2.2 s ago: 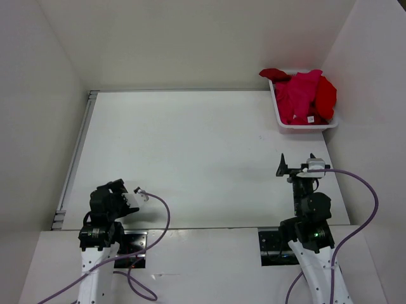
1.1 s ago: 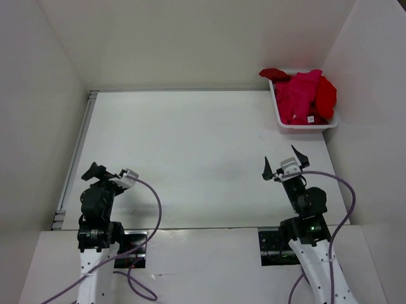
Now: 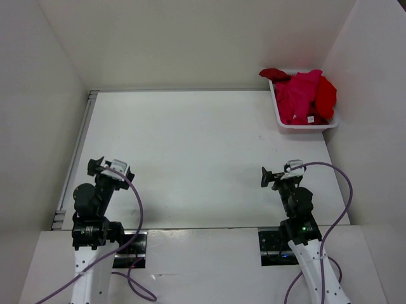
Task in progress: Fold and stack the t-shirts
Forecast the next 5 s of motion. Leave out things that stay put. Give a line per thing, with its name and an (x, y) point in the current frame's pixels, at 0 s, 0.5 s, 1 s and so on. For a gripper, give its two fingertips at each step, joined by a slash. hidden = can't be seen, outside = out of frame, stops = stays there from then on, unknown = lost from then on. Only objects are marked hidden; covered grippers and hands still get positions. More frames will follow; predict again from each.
crimson pink t-shirt: (297, 96) (297, 96) (297, 96) (297, 96) (297, 96) (297, 96) (297, 96) (296, 96) (295, 96) (294, 95) (274, 96)
robot's left gripper: (106, 156)/(129, 165) (114, 153)/(135, 163) (111, 149)/(132, 155) (109, 145)/(130, 151) (112, 140)/(133, 146) (116, 136)/(136, 142) (119, 128)/(139, 133) (120, 132)/(139, 136) (121, 133)/(140, 137) (122, 132)/(140, 136) (120, 127)/(140, 133)
robot's right gripper: (263, 167)/(285, 164) (263, 167)/(285, 164) (286, 156)/(299, 169) (266, 157)/(262, 170) (211, 125)/(228, 131) (205, 111)/(228, 109) (255, 65)/(273, 72) (297, 86)/(314, 95) (296, 102)/(301, 104) (293, 91)/(293, 91) (276, 62)/(276, 62)

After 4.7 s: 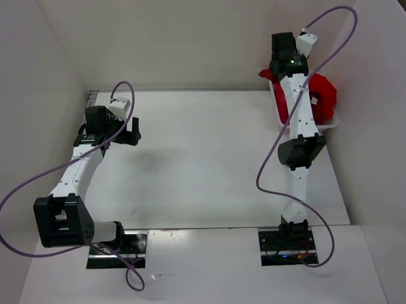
crimson pink t-shirt: (292, 93) (262, 98) (192, 95) (181, 119) (173, 145) (169, 157) (169, 157) (173, 163) (183, 175) (192, 187) (196, 188)
robot's left gripper: (121, 131)/(140, 136) (119, 125)/(139, 131) (108, 121)/(131, 125) (99, 120)/(123, 124) (102, 124)/(125, 128) (95, 131)/(119, 134) (97, 136)/(121, 138) (98, 137)/(122, 139) (113, 136)/(134, 144) (157, 152)/(168, 168) (160, 173)/(169, 191)
robot's right gripper: (294, 74)/(294, 74) (243, 64)/(243, 64) (203, 31)/(203, 31) (208, 66)/(228, 67) (235, 104)/(258, 99) (165, 188)/(183, 176) (162, 200)/(178, 193) (161, 196)/(166, 194) (175, 160)/(175, 160) (209, 144)/(209, 144) (236, 132)/(236, 132)

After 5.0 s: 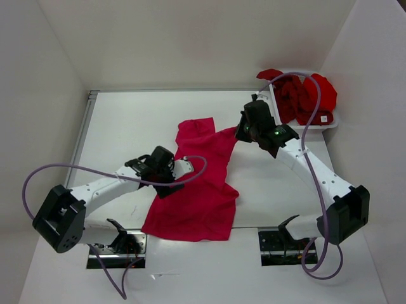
crimson pink t-shirt: (196, 188) (188, 175) (179, 161) (174, 156) (170, 153) stops
robot's left gripper: (160, 173)/(169, 191) (170, 179)/(176, 191) (148, 149)/(149, 149) (136, 130)/(147, 147) (132, 156)/(139, 173) (131, 166)/(137, 180) (136, 173)/(137, 177) (140, 164)/(145, 178) (148, 173)/(149, 187) (146, 180)/(146, 181) (144, 179)/(144, 180)
robot's right gripper: (236, 132)/(236, 132) (246, 124)/(246, 124) (246, 126)/(246, 126) (239, 132)/(239, 132) (240, 135)/(240, 135) stops

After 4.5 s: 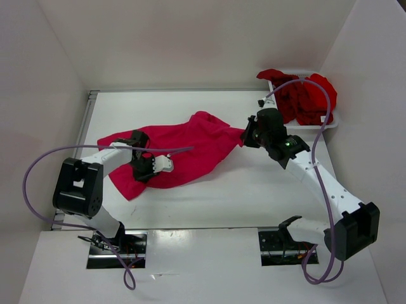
crimson pink t-shirt: (169, 154) (170, 155) (171, 156) (172, 156) (173, 156) (173, 156) (189, 122) (205, 88) (184, 130) (183, 79) (181, 111)
robot's left gripper: (146, 179)/(147, 182) (144, 179)/(144, 180) (138, 180)/(141, 190) (127, 175)/(131, 185) (134, 181)/(135, 184) (135, 181)/(135, 181) (124, 122)/(124, 122) (73, 52)/(73, 52) (108, 143)/(108, 143) (65, 40)/(65, 40) (92, 110)/(92, 110)
robot's right gripper: (241, 137)/(241, 137) (241, 136)/(241, 136) (242, 136)/(242, 136) (243, 136)/(243, 136) (243, 136)/(243, 136) (243, 136)/(243, 136) (234, 109)/(234, 109) (267, 62)/(267, 62) (240, 147)/(240, 147) (255, 23)/(255, 23) (238, 119)/(238, 119)

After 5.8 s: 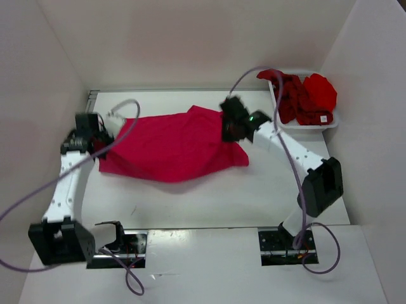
crimson pink t-shirt: (173, 146) (212, 60) (180, 131) (180, 167) (177, 109) (177, 102) (179, 124) (181, 146) (181, 153) stops
robot's left gripper: (101, 149)/(101, 149) (70, 59)/(70, 59) (100, 146)/(100, 146) (100, 178)/(100, 178) (90, 105)/(90, 105) (81, 71)/(81, 71) (103, 150)/(103, 150) (98, 174)/(98, 174) (95, 177)/(95, 177) (96, 178)/(97, 178) (82, 172)/(97, 178)
robot's right gripper: (226, 138)/(226, 138) (286, 37)/(286, 37) (246, 158)/(246, 158) (232, 187)/(232, 187) (239, 95)/(239, 95) (267, 74)/(267, 74) (245, 163)/(245, 163) (233, 164)/(233, 164) (232, 144)/(232, 144) (231, 146)/(235, 146) (242, 142)/(258, 146)

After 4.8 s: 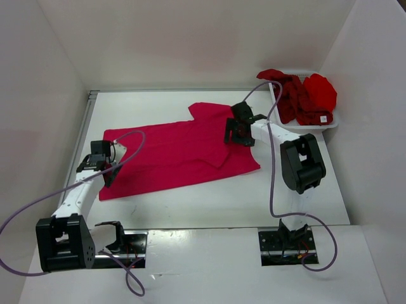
robot's left gripper: (89, 173)/(103, 181) (85, 179)/(100, 186) (84, 179)/(100, 186) (85, 171)/(100, 179) (88, 166)/(104, 174) stops
robot's right gripper: (228, 142)/(244, 145) (244, 153)/(260, 159) (253, 168)/(253, 168) (257, 158)/(271, 171) (220, 170)/(235, 175) (211, 164)/(226, 169) (211, 161)/(226, 166) (215, 156)/(232, 161) (216, 158)/(234, 164) (213, 159)/(231, 165) (204, 144)/(221, 150)

